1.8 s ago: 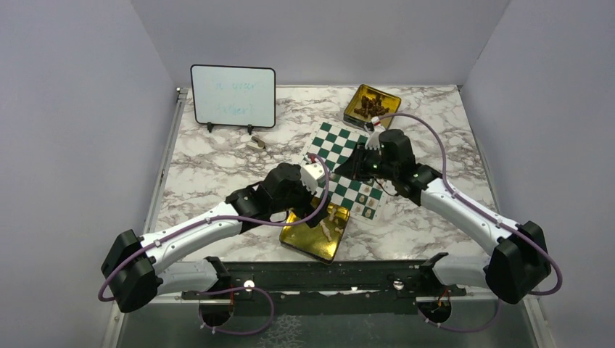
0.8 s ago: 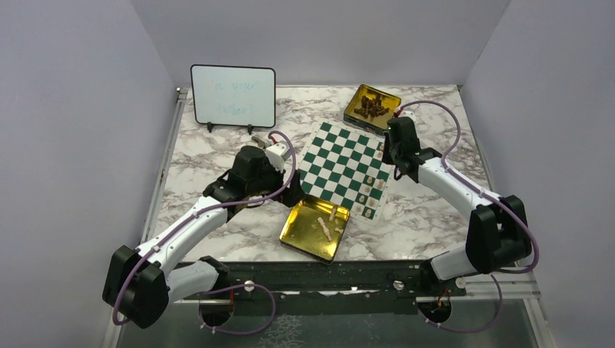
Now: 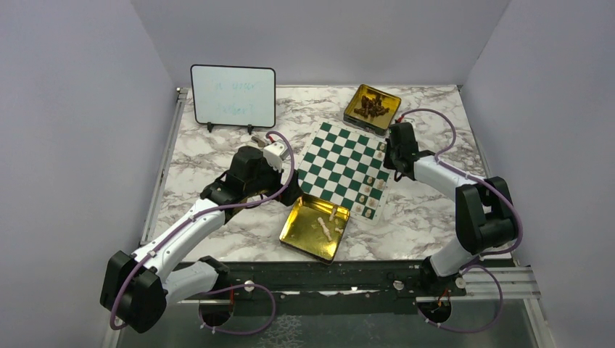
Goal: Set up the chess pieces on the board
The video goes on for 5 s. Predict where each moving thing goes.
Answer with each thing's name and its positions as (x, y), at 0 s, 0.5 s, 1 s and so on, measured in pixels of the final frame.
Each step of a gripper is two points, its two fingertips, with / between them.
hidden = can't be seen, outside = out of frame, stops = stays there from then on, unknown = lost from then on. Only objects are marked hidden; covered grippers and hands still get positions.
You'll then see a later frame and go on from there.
robot's left gripper: (281, 178)/(302, 191) (281, 178)/(302, 191) (281, 178)/(302, 191) (281, 178)/(302, 192) (288, 177)/(307, 190) (308, 185)/(322, 198) (293, 175)/(318, 182) (262, 171)/(288, 172) (244, 169)/(272, 173) stops
robot's right gripper: (389, 161)/(392, 162) (387, 162)/(390, 163) (387, 164)/(390, 164) (385, 164)/(391, 165) (384, 157)/(393, 158) (378, 155)/(386, 156) (363, 172)/(370, 173) (324, 202)/(332, 200) (313, 213)/(321, 210) (316, 223)/(324, 219) (318, 223)/(322, 221)

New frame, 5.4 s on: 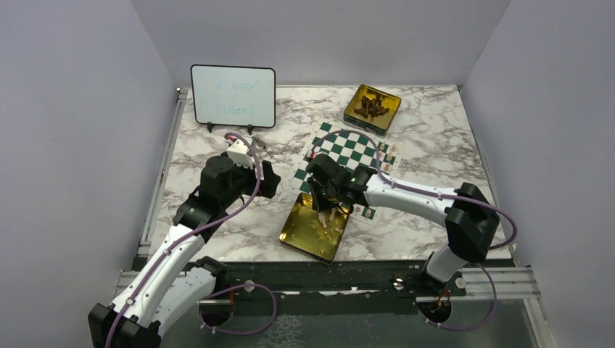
tall cream chess piece: (323, 219) (316, 201) (311, 187) (312, 187) (312, 189) (313, 194) (313, 198) (314, 198) (315, 196) (316, 191) (314, 190)
robot's left gripper: (254, 170)/(280, 177) (289, 176)/(303, 185) (302, 181)/(311, 187) (312, 185)/(316, 188) (313, 189)/(315, 192) (315, 197)/(316, 200) (315, 200)/(316, 203) (315, 199)/(315, 202) (316, 195)/(317, 199) (315, 194)/(316, 199) (312, 196)/(315, 206)
robot's right gripper: (315, 207)/(319, 206) (313, 186)/(316, 185) (312, 170)/(315, 170) (311, 171)/(314, 172) (310, 181)/(316, 181) (314, 185)/(321, 183) (311, 192)/(317, 190) (316, 191)/(319, 189) (319, 188)/(322, 186) (320, 184)/(324, 183) (325, 175)/(328, 174)

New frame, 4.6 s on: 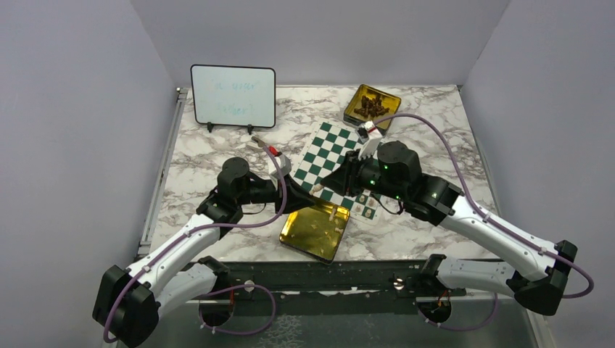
tall cream chess piece: (317, 188) (314, 190) (310, 192) (312, 190) (343, 177) hidden hidden hidden hidden hidden hidden
robot's left gripper: (314, 196)/(315, 201) (312, 195)/(315, 207) (312, 192)/(315, 204) (313, 197)/(314, 198) (308, 189)/(309, 190) (302, 184)/(303, 186) stops
robot's right gripper: (323, 180)/(326, 179) (325, 175)/(328, 174) (316, 185)/(319, 184) (317, 184)/(321, 183) (344, 170)/(348, 169) (366, 184)/(371, 184) (382, 178)/(386, 179) (389, 166)/(394, 167) (387, 166)/(391, 167) stops

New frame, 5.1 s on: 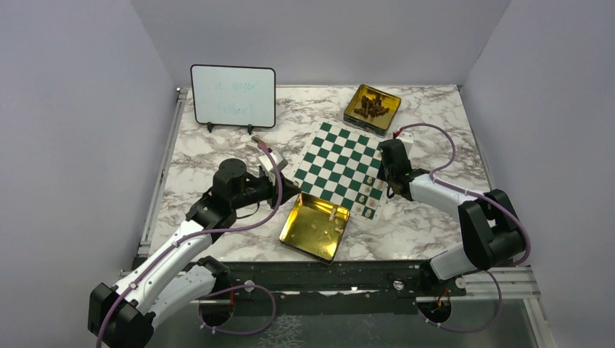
robot's left gripper: (300, 187)/(301, 188) (300, 187)/(301, 188) (300, 187)/(301, 188) (300, 187)/(301, 188) (300, 187)/(301, 188) (300, 187)/(301, 188) (300, 187)/(301, 188) (300, 187)/(301, 188) (300, 187)/(301, 188) (304, 184)/(305, 184) (306, 171)/(307, 170)
robot's right gripper: (384, 168)/(388, 169) (383, 170)/(387, 171) (383, 169)/(388, 170) (383, 171)/(389, 172) (383, 170)/(388, 171) (384, 170)/(388, 171) (384, 170)/(388, 171) (382, 170)/(390, 171) (384, 161)/(394, 163) (355, 169)/(363, 168) (337, 175)/(343, 173)

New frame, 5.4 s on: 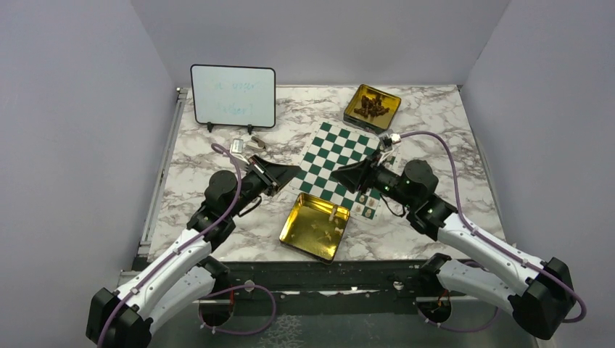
small cream chess pawn: hidden (319, 194) (326, 183) (329, 174) (329, 174) hidden hidden hidden hidden hidden hidden
robot's left gripper: (299, 167)/(299, 166) (302, 170)/(304, 168) (309, 200)/(312, 200) (286, 188)/(299, 190) (268, 177)/(294, 185) (265, 176)/(291, 186) (265, 176)/(290, 185) (266, 176)/(291, 186) (291, 183)/(302, 202) (303, 190)/(303, 212) (314, 204)/(310, 223)
robot's right gripper: (331, 173)/(337, 169) (325, 170)/(332, 167) (333, 182)/(340, 177) (345, 180)/(354, 178) (332, 173)/(340, 171) (327, 175)/(334, 173) (326, 175)/(331, 173) (329, 174)/(331, 174) (319, 179)/(320, 178) (317, 208)/(318, 207) (316, 213)/(316, 212)

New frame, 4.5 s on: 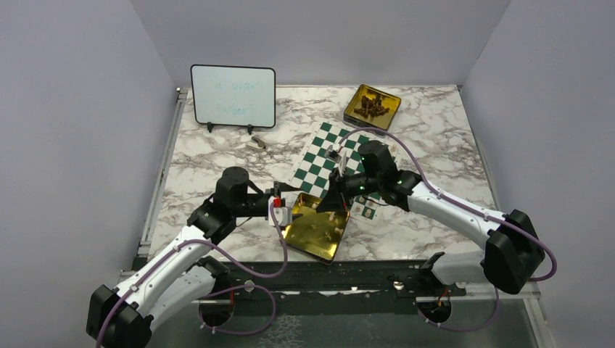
robot's left gripper: (304, 191)/(304, 213) (314, 204)/(310, 223) (316, 207)/(313, 220) (314, 212)/(313, 215) (316, 204)/(316, 208) (319, 191)/(320, 194) (316, 181)/(325, 200) (307, 176)/(322, 200) (286, 172)/(308, 187) (276, 178)/(298, 194) (276, 177)/(298, 193)
robot's right gripper: (317, 209)/(318, 208) (316, 213)/(316, 212) (315, 215)/(315, 214) (314, 215)/(315, 214) (316, 206)/(316, 205) (318, 192)/(319, 191) (320, 189)/(321, 188) (343, 176)/(345, 175) (363, 165)/(365, 165) (368, 156)/(371, 156) (373, 160)/(375, 160)

